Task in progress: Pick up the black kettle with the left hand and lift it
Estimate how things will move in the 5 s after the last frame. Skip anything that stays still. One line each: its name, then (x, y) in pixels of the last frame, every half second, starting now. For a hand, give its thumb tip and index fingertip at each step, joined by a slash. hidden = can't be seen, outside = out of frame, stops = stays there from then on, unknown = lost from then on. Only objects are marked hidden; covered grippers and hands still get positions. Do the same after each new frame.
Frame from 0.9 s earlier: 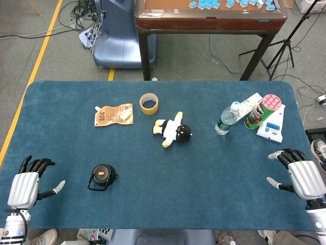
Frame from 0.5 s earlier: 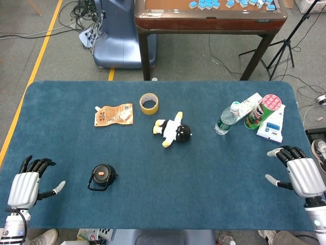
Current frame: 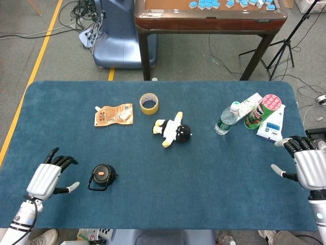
left robot hand: (79, 183)/(78, 163) (102, 191)/(99, 170) (110, 189)/(108, 168) (110, 188)/(111, 168) (104, 184)/(107, 166) (106, 188)/(101, 166) (104, 191)/(97, 170) (104, 193)/(97, 174) (105, 194)/(98, 175) (105, 195)/(98, 177) (106, 196)/(99, 179)
right robot hand: (271, 165)/(275, 144) (276, 166)/(280, 145) (282, 169)/(287, 148) (286, 170)/(291, 149) (286, 171)/(292, 150) (286, 172)/(292, 151) (285, 173)/(291, 152) (286, 174)/(292, 153) stops

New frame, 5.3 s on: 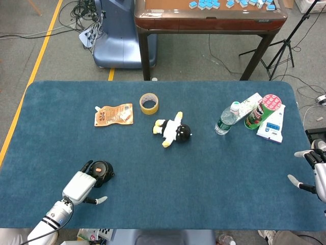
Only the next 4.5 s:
black kettle: (101, 173) (102, 174) (103, 176) (102, 179) (100, 176) (97, 167) (95, 167) (93, 167) (92, 167) (89, 166)
left robot hand: (107, 197)/(99, 180) (108, 199)/(101, 183) (110, 198)/(101, 183) (111, 190)/(100, 178) (110, 176)/(97, 168) (105, 167)/(93, 160) (101, 161)/(91, 158) (98, 159)/(90, 158) (97, 158)/(90, 158) (95, 159)/(88, 158)
right robot hand: (288, 175)/(294, 154) (289, 175)/(296, 154) (290, 175)/(297, 154) (291, 174)/(298, 154) (292, 174)/(299, 154) stops

